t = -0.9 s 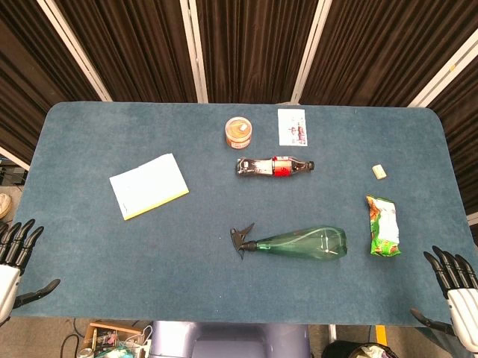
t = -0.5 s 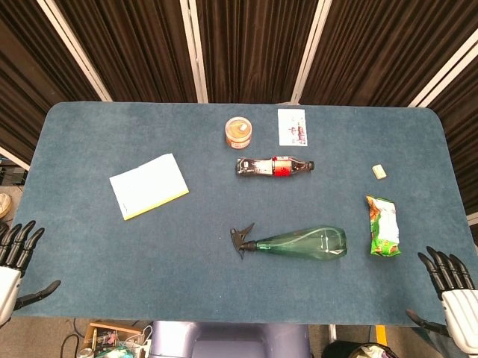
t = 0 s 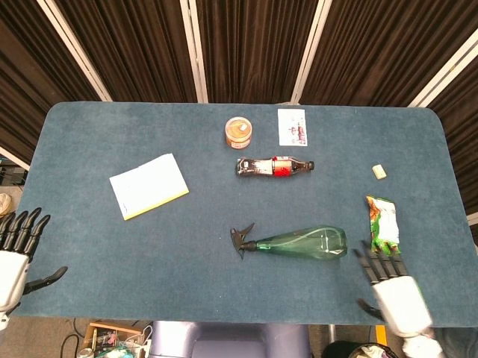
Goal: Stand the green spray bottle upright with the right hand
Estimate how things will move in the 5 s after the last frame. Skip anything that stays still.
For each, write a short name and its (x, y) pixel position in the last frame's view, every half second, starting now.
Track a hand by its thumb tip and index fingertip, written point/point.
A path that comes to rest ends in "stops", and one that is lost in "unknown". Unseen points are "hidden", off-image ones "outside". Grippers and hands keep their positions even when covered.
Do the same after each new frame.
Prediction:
green spray bottle: (297, 243) (297, 243) (297, 243) (297, 243) (298, 237) (292, 233) (269, 237) (280, 215) (282, 225) (279, 234) (276, 226)
left robot hand: (66, 268)/(49, 216) (69, 258)/(54, 207) (69, 251)/(54, 200) (64, 250)/(48, 199) (65, 247)/(49, 197) (65, 247)/(49, 197) (64, 249)/(47, 198) (64, 250)/(48, 199) (65, 251)/(49, 200) (63, 251)/(46, 200) (61, 251)/(44, 200)
right robot hand: (358, 301)/(354, 250) (315, 282)/(306, 255) (282, 264)/(272, 248) (281, 254)/(272, 237) (281, 247)/(274, 229) (276, 245)/(268, 225) (265, 254)/(254, 223) (272, 237)/(280, 195) (288, 232)/(299, 210) (290, 234)/(298, 223) (283, 248)/(294, 211)

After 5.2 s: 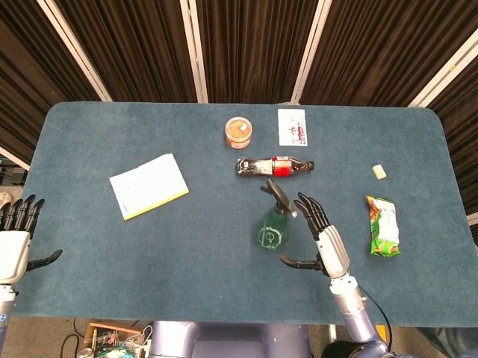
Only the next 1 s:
right robot hand: (280, 257)/(294, 201) (296, 256)/(309, 201) (351, 264)/(360, 210)

